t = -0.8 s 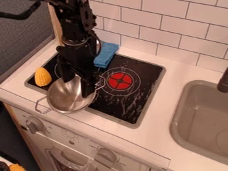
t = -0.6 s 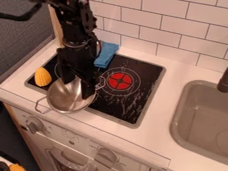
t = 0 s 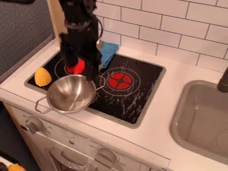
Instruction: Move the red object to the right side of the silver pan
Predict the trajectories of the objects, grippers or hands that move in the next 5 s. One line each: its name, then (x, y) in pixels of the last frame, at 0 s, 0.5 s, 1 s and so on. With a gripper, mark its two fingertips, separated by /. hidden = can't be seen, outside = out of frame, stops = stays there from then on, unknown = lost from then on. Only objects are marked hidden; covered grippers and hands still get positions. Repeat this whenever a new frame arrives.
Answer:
red-handled metal spoon: (87, 57) (87, 57) (85, 57) (84, 57) (90, 45) (112, 53) (121, 76) (125, 95) (129, 103) (128, 113) (128, 116)
black robot gripper: (70, 67)/(90, 80) (69, 58)/(88, 67) (68, 63)/(84, 69) (67, 68)/(80, 72) (72, 59)/(85, 62) (91, 68)/(104, 71) (101, 92)/(114, 95) (107, 113)/(120, 116) (110, 120)/(124, 126) (108, 132)/(122, 138) (101, 126)/(125, 139)

